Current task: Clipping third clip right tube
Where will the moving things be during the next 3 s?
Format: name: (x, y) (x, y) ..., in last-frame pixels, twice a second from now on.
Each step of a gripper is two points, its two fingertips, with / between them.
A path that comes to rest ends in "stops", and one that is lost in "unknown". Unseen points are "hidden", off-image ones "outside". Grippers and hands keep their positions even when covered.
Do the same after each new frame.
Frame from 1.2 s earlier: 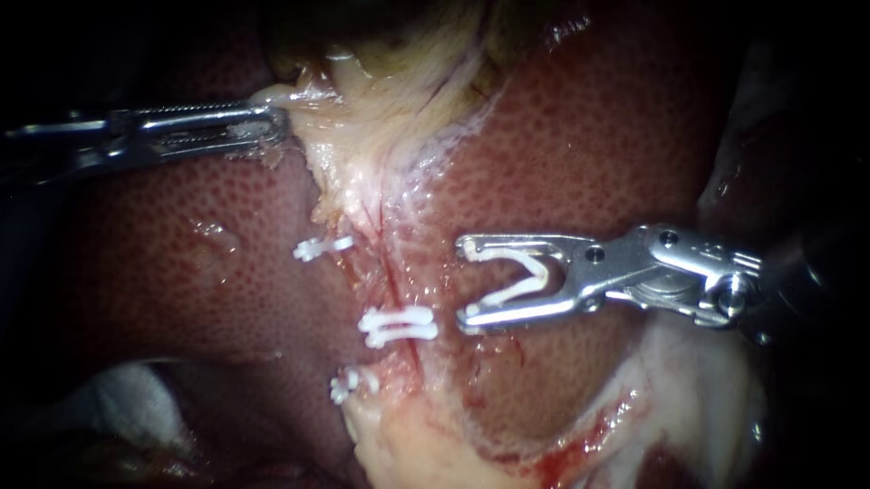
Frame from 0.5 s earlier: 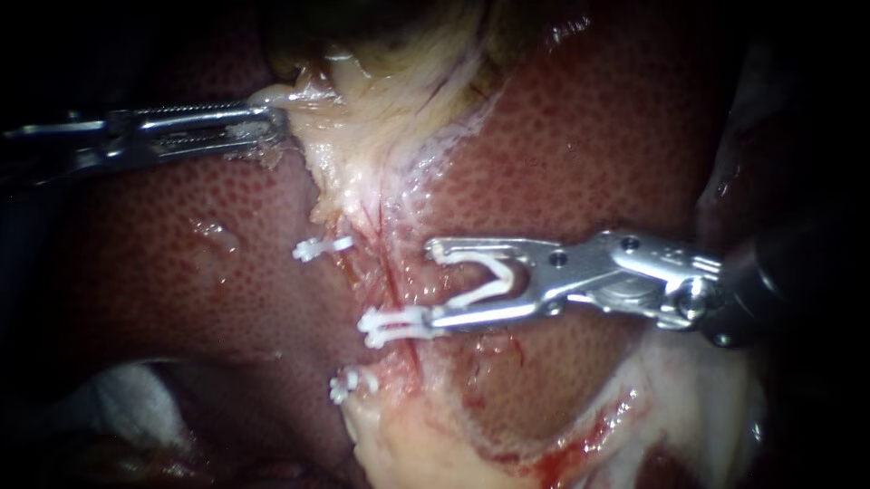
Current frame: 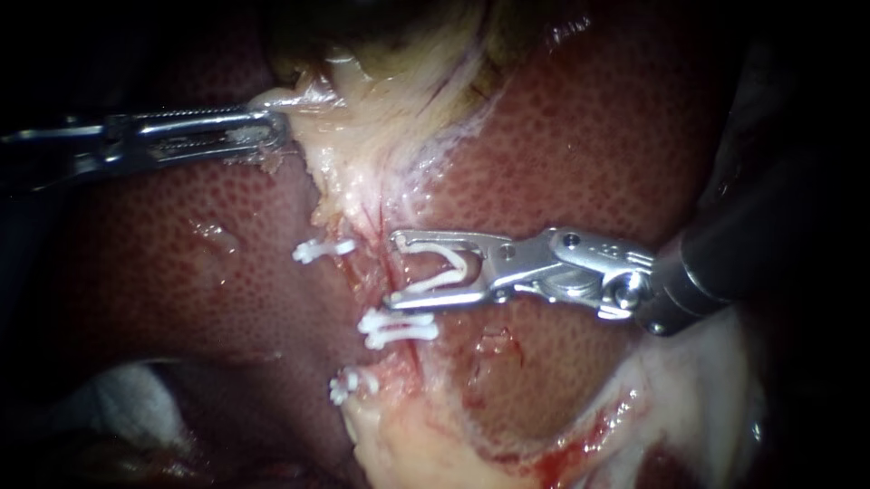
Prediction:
white surgical clip: (431, 270) (408, 289) (390, 302) (383, 299) (377, 296) stops
right gripper: (393, 239)/(386, 303) (367, 264)/(366, 323) (348, 276)/(345, 337) (339, 278)/(338, 332) (330, 281)/(330, 327) (330, 283)/(330, 314) (329, 285)/(330, 303)

